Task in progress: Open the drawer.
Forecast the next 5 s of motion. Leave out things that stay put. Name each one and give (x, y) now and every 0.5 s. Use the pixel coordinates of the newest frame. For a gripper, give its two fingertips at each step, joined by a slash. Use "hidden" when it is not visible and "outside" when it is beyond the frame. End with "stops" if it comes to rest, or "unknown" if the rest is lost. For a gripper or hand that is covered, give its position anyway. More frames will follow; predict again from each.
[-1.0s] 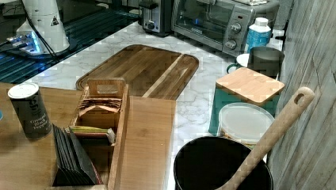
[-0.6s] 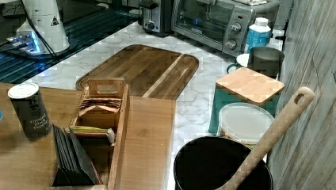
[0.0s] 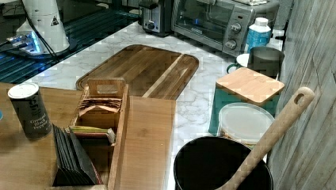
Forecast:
black robot gripper: outside (155, 32)/(159, 22) (144, 41)/(150, 30) (133, 50)/(140, 37) (122, 58)/(130, 45) (102, 73)/(114, 58) (81, 89)/(98, 70) (85, 91)/(103, 73) (88, 93)/(109, 76) (88, 98)/(110, 81) (87, 102)/(109, 87)

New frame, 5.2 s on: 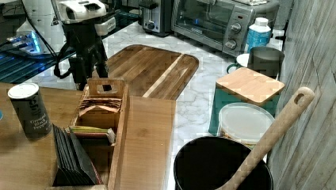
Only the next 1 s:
black robot gripper: (86, 103)/(108, 90) (92, 98)/(108, 87) (96, 96)/(109, 85)

